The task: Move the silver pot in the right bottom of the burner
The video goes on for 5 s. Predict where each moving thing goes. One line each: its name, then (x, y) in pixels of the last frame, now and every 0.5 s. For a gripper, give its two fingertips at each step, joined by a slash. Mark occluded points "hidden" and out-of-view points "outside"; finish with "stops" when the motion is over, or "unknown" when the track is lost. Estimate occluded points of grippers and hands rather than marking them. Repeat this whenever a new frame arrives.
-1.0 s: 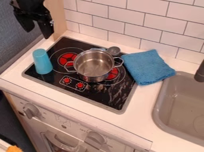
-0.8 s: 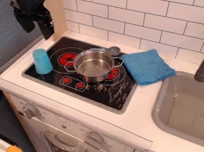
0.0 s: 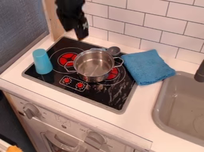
silver pot: (94, 66) (94, 66) (94, 66) (95, 66) (97, 65) (98, 60) (99, 55) (106, 65) (117, 85) (122, 95) (124, 98)
black robot gripper: (68, 30)/(81, 39) (70, 52)/(83, 60) (76, 56)/(88, 64) (79, 58)/(88, 66) (83, 60)/(87, 63) (83, 55)/(87, 59) (83, 50)/(87, 54) (89, 59)/(93, 62) (100, 76)/(104, 79) (105, 85)/(109, 88) (106, 87)/(110, 90)

